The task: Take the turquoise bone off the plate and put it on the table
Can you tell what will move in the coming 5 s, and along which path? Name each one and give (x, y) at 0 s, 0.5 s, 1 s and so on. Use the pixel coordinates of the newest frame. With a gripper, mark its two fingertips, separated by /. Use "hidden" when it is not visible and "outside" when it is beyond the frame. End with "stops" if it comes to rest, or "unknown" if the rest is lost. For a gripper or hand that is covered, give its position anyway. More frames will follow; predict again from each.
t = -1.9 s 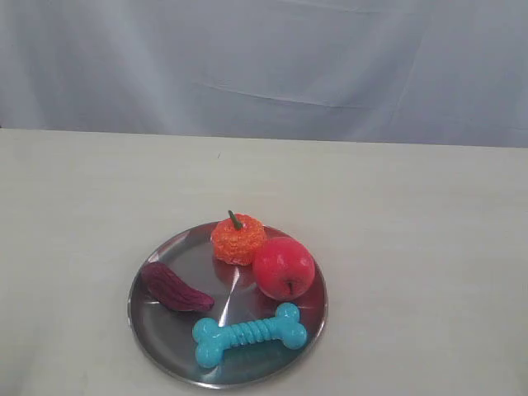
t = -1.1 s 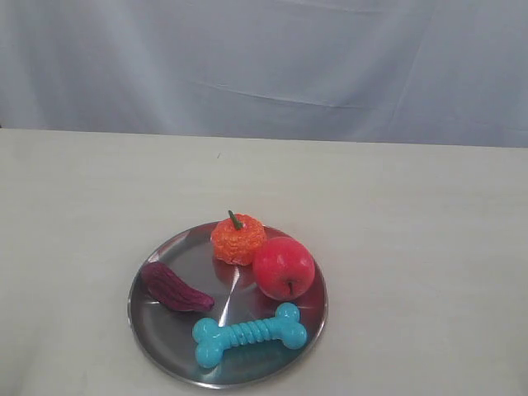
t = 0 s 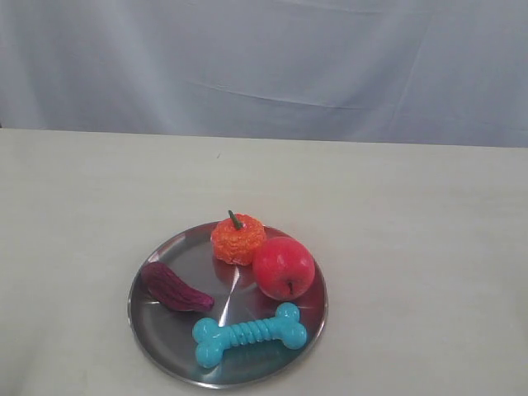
robot's right gripper: outside (509, 211)/(509, 211) (305, 230)/(305, 230) (252, 274)/(252, 274) (252, 317)/(252, 309) (247, 342)/(247, 297) (245, 351)/(244, 306) (239, 349)/(239, 305) (238, 349)/(238, 305) (239, 362)/(239, 321) (238, 352)/(238, 326)

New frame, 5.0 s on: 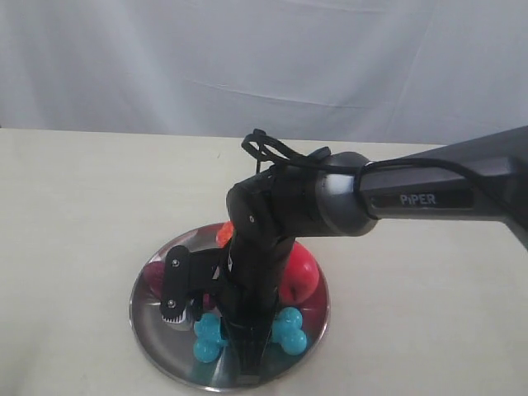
turquoise toy bone: (250, 334) (243, 293) (293, 231) (392, 204) (403, 229) (394, 254) (386, 273) (383, 283) (383, 293) (383, 300) (383, 302)
robot's right gripper: (238, 352)/(238, 326) (230, 310)/(231, 283) (267, 240)/(279, 212) (385, 182)/(412, 174) (381, 228)/(407, 225) (363, 258)/(387, 256) (369, 268)/(392, 267) (370, 272)/(393, 271) (370, 283)/(393, 282) (370, 290)/(393, 290) (367, 289)/(393, 289)

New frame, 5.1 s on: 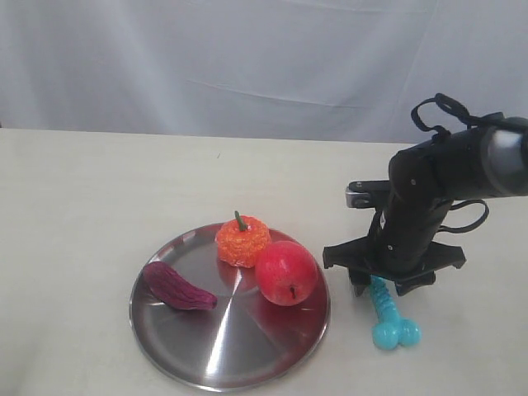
robot's right gripper: (360, 289)/(400, 288) (356, 283)/(401, 283) (428, 245)/(490, 239) (516, 378)/outside outside (520, 281)/(520, 281) (504, 207)/(505, 207) outside outside outside outside

